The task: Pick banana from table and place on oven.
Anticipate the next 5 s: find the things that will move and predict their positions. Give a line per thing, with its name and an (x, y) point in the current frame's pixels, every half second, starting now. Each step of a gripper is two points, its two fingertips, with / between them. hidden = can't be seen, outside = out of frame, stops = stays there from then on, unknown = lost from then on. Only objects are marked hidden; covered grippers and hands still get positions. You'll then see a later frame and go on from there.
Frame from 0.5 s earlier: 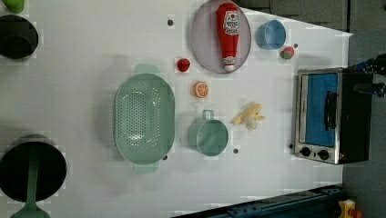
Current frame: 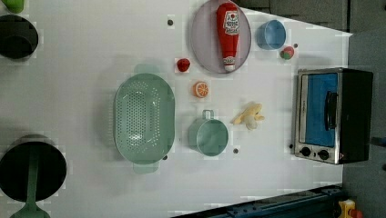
peeled plush banana: (249, 116) (249, 116) (249, 116) (249, 116) (249, 116) (249, 116) (257, 112) (292, 100) (320, 99) (343, 103) (367, 107)
robot gripper: (375, 120)/(369, 142) (338, 116)/(340, 136) (302, 111)/(310, 131) (265, 107)/(280, 125) (248, 107)/(262, 125) (235, 114)/(251, 129) (243, 115)/(253, 122) (278, 103)/(289, 112) (307, 101)/(316, 110) (331, 105)/(340, 114) (355, 109)/(363, 117)

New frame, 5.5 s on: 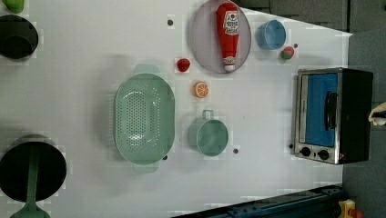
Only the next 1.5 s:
peeled plush banana: (381, 115) (369, 120) (364, 122) (364, 122)
robot gripper: (372, 115)/(379, 122) (361, 115)/(372, 127) outside outside

